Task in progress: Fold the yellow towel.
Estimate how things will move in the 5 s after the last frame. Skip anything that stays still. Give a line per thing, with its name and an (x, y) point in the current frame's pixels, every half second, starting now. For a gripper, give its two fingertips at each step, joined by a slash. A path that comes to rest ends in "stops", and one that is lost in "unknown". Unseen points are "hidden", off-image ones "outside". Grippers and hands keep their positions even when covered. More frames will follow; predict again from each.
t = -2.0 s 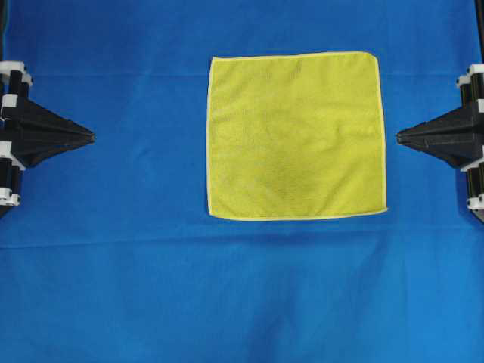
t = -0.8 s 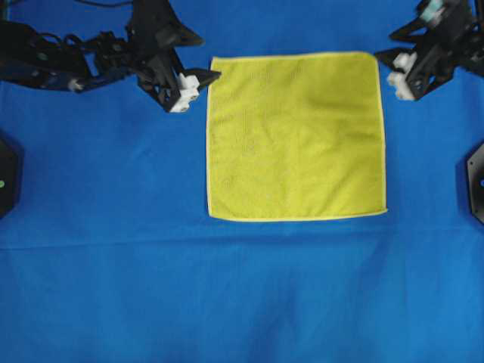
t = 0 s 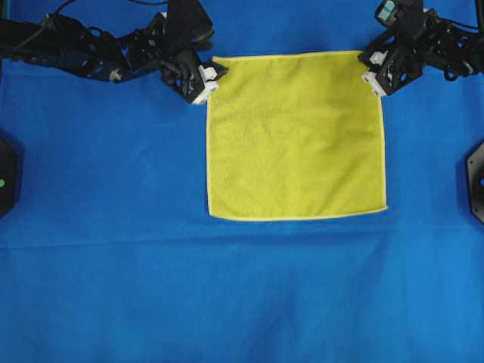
yellow towel: (296, 137) (296, 135) (294, 119) (295, 141) (295, 157) (297, 162) (298, 166) (298, 166) (298, 166) (299, 163) (294, 155)
robot's left gripper: (218, 38)/(236, 68) (223, 55)/(226, 59) (223, 34)/(226, 39) (226, 83)/(228, 88) (227, 170)/(228, 176) (230, 190)/(230, 196) (229, 170)/(229, 215) (222, 121)/(227, 162) (221, 110)/(229, 146) (218, 122)/(222, 135) (222, 123)/(223, 129)
robot's right gripper: (356, 63)/(376, 40) (361, 54)/(369, 45) (367, 34)/(376, 24) (373, 76)/(381, 65) (375, 147)/(380, 135) (375, 162)/(379, 150) (369, 182)/(380, 142) (374, 136)/(392, 99) (366, 134)/(386, 101) (371, 127)/(378, 116) (371, 125)/(378, 114)

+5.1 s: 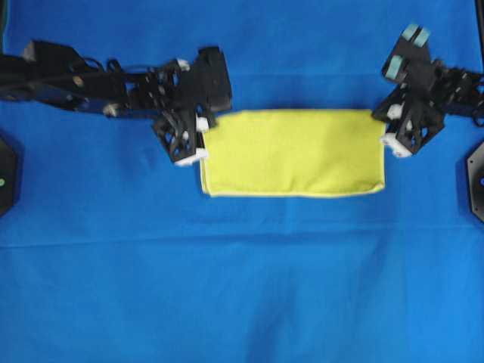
yellow towel: (293, 153) (302, 132) (316, 124) (330, 116) (347, 116) (367, 118) (326, 126) (304, 132) (295, 136) (289, 139) (286, 141)
robot's left gripper: (223, 118)/(224, 124) (229, 117)/(230, 123) (254, 172)/(253, 180) (313, 207)/(312, 215) (341, 212)/(339, 220) (387, 220)/(385, 228) (314, 218)/(313, 225) (289, 219)/(289, 226) (291, 199)/(287, 250) (250, 183)/(245, 236) (195, 98)/(200, 151)
robot's right gripper: (371, 120)/(378, 108) (377, 105)/(383, 93) (374, 52)/(383, 41) (333, 11)/(342, 1) (326, 5)/outside (368, 14)/(378, 3) (308, 29)/(317, 19) (282, 37)/(289, 26) (272, 53)/(293, 16) (290, 49)/(312, 11) (343, 80)/(363, 37)

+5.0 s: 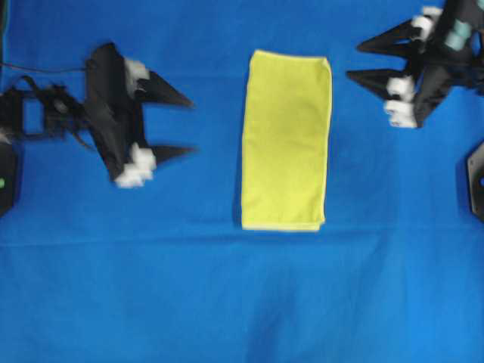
yellow towel: (286, 141) (286, 141) (286, 141) (286, 141) (286, 141) (286, 141) (286, 124) (285, 135) (284, 155) (284, 167) (284, 168)
robot's left gripper: (198, 100)/(203, 154) (159, 76)/(168, 128) (206, 53)/(220, 101) (247, 31)/(265, 70) (259, 37)/(273, 65) (265, 53)/(268, 59) (265, 32)/(268, 38) (267, 42)/(270, 49) (257, 124)/(258, 131) (251, 187)/(251, 194) (255, 190)/(255, 198)
robot's right gripper: (342, 79)/(361, 36) (360, 94)/(379, 53) (331, 66)/(355, 31) (314, 68)/(337, 36) (316, 69)/(337, 42) (322, 68)/(330, 57) (323, 46)/(332, 35) (328, 49)/(337, 38) (329, 119)/(334, 105) (326, 169)/(329, 155) (325, 179)/(328, 165)

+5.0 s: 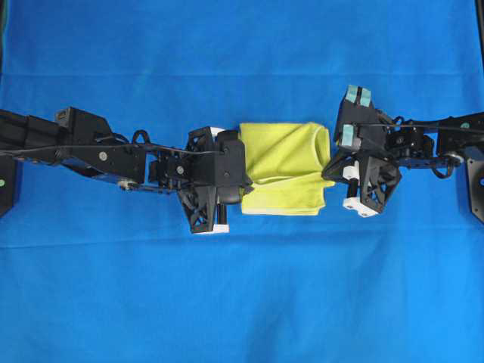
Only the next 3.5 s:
robot's left gripper: (255, 190)/(255, 199) (255, 179)/(254, 211) (232, 157)/(229, 194) (156, 126)/(153, 167) (93, 133)/(90, 172) (88, 135)/(85, 173) stops
robot's right gripper: (325, 179)/(328, 165) (317, 203)/(325, 162) (328, 193)/(330, 144) (391, 163)/(392, 110) (405, 167)/(407, 118) stops

